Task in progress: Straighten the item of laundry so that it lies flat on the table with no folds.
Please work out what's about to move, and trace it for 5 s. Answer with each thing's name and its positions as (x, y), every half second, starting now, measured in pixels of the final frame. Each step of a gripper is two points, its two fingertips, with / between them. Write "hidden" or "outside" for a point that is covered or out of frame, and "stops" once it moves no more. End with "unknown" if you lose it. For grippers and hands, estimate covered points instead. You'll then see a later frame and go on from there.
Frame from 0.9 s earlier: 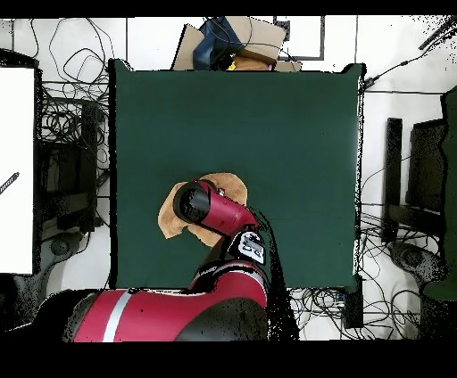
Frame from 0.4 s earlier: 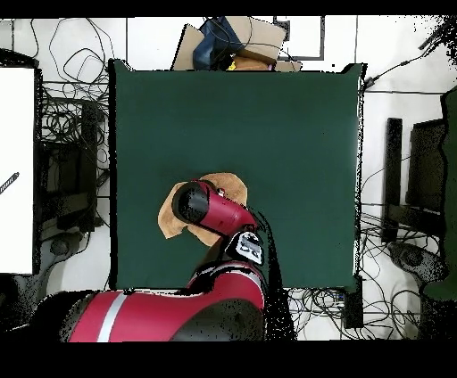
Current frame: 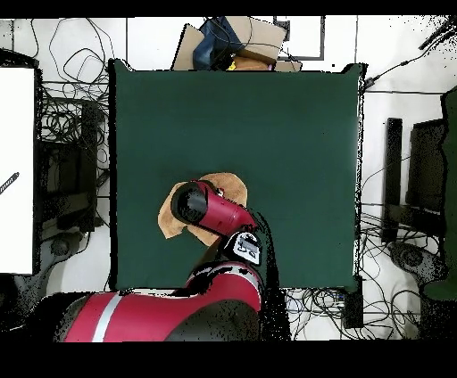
gripper: (211, 188)/(212, 188) (213, 187)/(214, 188) (215, 186)/(216, 186) (213, 189)/(214, 190) (207, 197)/(208, 197) (204, 198)/(205, 198) (203, 198)/(204, 199) (203, 204)/(204, 204) (207, 213)/(208, 213) stops

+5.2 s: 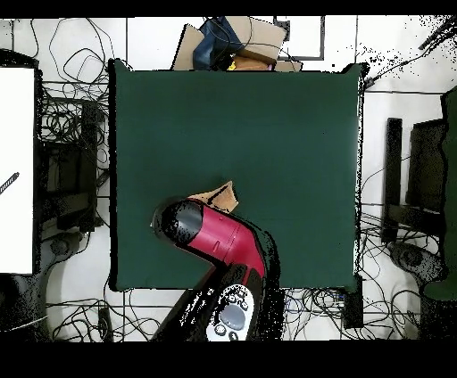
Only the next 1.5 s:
tan cloth garment: (199, 215) (194, 214) (190, 207) (188, 202)
gripper: (204, 212)/(205, 213) (200, 210)/(201, 210) (197, 201)/(199, 202) (191, 195)/(192, 196)

